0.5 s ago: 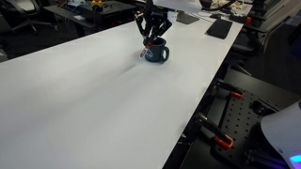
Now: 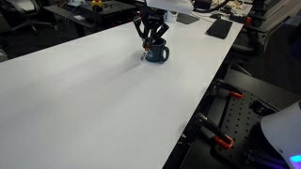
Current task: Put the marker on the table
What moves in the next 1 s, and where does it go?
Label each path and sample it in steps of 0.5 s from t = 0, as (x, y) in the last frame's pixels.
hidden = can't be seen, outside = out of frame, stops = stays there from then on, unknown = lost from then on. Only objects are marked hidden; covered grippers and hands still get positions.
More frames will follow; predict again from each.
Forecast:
marker with orange cap: (145, 53) (144, 54) (144, 59)

